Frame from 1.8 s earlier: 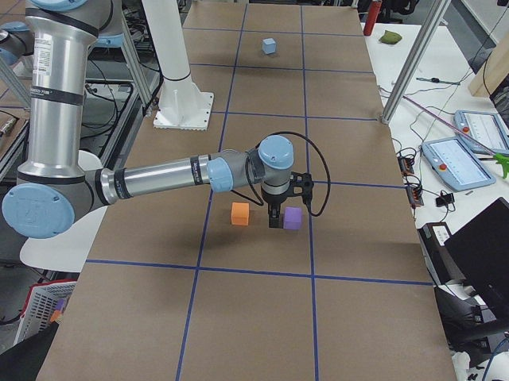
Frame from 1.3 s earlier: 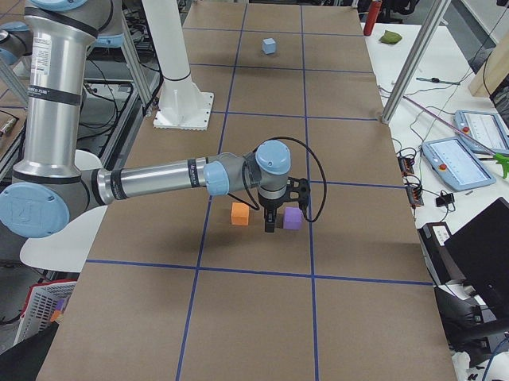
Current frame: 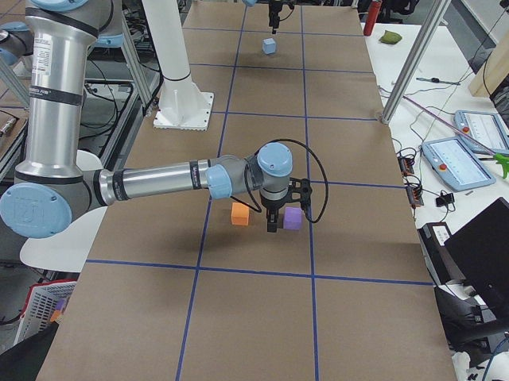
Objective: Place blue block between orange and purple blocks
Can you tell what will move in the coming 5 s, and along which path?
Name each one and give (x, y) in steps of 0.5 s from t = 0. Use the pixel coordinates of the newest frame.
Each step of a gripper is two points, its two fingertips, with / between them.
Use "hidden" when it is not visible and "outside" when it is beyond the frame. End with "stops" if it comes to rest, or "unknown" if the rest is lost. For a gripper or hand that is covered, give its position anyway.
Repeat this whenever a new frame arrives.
light blue block: (269, 46) (269, 46) (269, 46) (269, 47) (273, 51) (274, 68) (274, 97) (271, 123) (266, 131) (262, 136) (262, 136)
robot's left gripper: (267, 30)/(270, 37) (267, 42)/(270, 49) (265, 46)/(269, 54) (264, 48)/(267, 56) (263, 52)/(266, 57) (269, 68)/(271, 72) (270, 99)/(271, 104) (267, 128)/(266, 135) (260, 138)/(258, 145) (261, 131)/(259, 144) (264, 104)/(262, 115)
robot's right gripper: (273, 203)/(272, 228) (272, 201)/(271, 226) (269, 199)/(269, 224) (269, 200)/(269, 225) (269, 200)/(269, 225) (272, 199)/(271, 224) (273, 193)/(274, 218) (272, 189)/(275, 213) (269, 187)/(273, 211) (273, 180)/(277, 203) (290, 153)/(293, 175)

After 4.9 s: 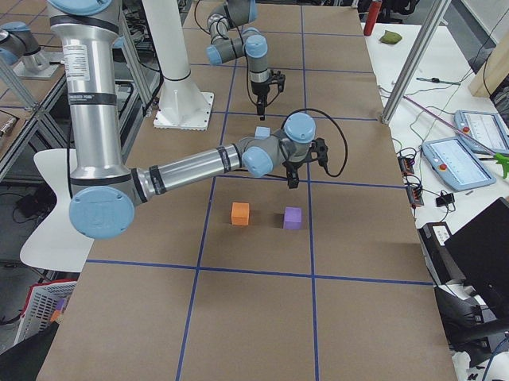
light blue block: (262, 136) (262, 136) (262, 136) (262, 136) (262, 136) (262, 136) (265, 151) (269, 172) (272, 192) (270, 202) (268, 212)
robot's left gripper: (263, 111)/(260, 123) (280, 71)/(279, 80) (291, 50)/(289, 59) stops
robot's right gripper: (286, 162)/(290, 184) (291, 125)/(290, 143) (275, 119)/(272, 135) (271, 126)/(267, 141) (267, 130)/(263, 144) (260, 133)/(257, 146) (269, 131)/(267, 140) (279, 156)/(276, 166) (265, 194)/(262, 206) (262, 208)/(258, 220) (264, 212)/(261, 224)

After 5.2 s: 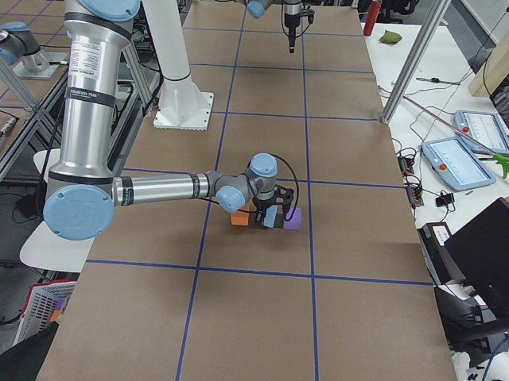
robot's left gripper: (288, 49)/(288, 57) (288, 49)/(288, 57) (288, 49)/(288, 57) (288, 49)/(288, 57) (288, 48)/(288, 57) (288, 48)/(288, 56) (288, 48)/(288, 56) (288, 48)/(288, 56) (288, 48)/(288, 56) (285, 40)/(284, 48) (289, 19)/(285, 27)
robot's right gripper: (265, 212)/(261, 224) (263, 210)/(260, 222) (266, 208)/(263, 220) (266, 208)/(263, 220) (265, 209)/(262, 221) (265, 210)/(262, 222) (265, 211)/(262, 223) (265, 206)/(261, 225) (267, 200)/(262, 220) (271, 207)/(268, 231) (284, 221)/(284, 247)

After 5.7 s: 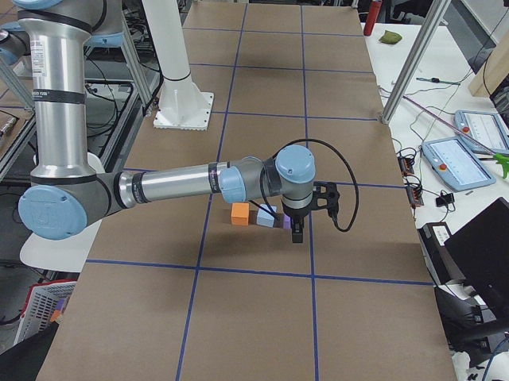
robot's left gripper: outside/(294, 3) outside/(288, 3) outside/(287, 2) outside/(286, 0) outside/(281, 1) stops
robot's right gripper: (297, 211)/(298, 238) (298, 206)/(299, 233) (296, 208)/(298, 235) (294, 210)/(295, 236) (291, 215)/(292, 241) (288, 217)/(289, 243) (284, 215)/(285, 241) (284, 213)/(285, 239) stops

